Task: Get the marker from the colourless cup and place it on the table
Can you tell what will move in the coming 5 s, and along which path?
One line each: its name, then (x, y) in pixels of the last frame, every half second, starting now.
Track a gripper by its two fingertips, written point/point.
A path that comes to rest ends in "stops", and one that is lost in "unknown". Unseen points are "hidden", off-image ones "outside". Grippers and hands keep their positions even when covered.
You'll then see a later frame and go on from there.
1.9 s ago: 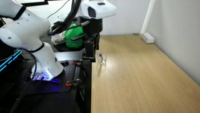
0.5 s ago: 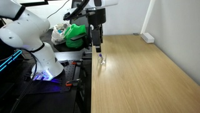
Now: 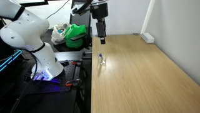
gripper: (104, 43)/(105, 37) (108, 37)/(109, 31) (108, 35)/(112, 29) (111, 36)/(115, 30) (114, 35)/(120, 29) (115, 35)/(121, 29) (114, 31)/(124, 24) (106, 33)/(118, 28) (101, 34)/(113, 30) (100, 39)/(111, 36) (99, 42)/(110, 40)

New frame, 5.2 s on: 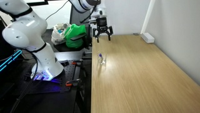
gripper: (99, 42)/(109, 40) (98, 43)/(108, 41) (95, 44)/(105, 43) (95, 46)/(106, 45) (94, 49)/(105, 48) (94, 50)/(104, 50) (95, 52)/(104, 53) (96, 54)/(104, 54) (98, 55)/(101, 55) stops

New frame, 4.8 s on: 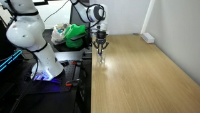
marker with blue cap: (102, 57) (102, 56) (102, 52) (102, 50) (102, 48) (103, 47) (106, 48) (111, 52) (112, 54) (112, 62) (110, 67)
gripper: (99, 54)/(101, 54) (99, 53)/(101, 53) (100, 50)/(102, 50) (100, 48)/(102, 48) (100, 45)/(102, 45) (100, 44)/(102, 44) (103, 46)/(106, 46) (108, 50)/(111, 50) (110, 53)/(112, 54) (110, 54)/(113, 54) (107, 52)/(117, 53)

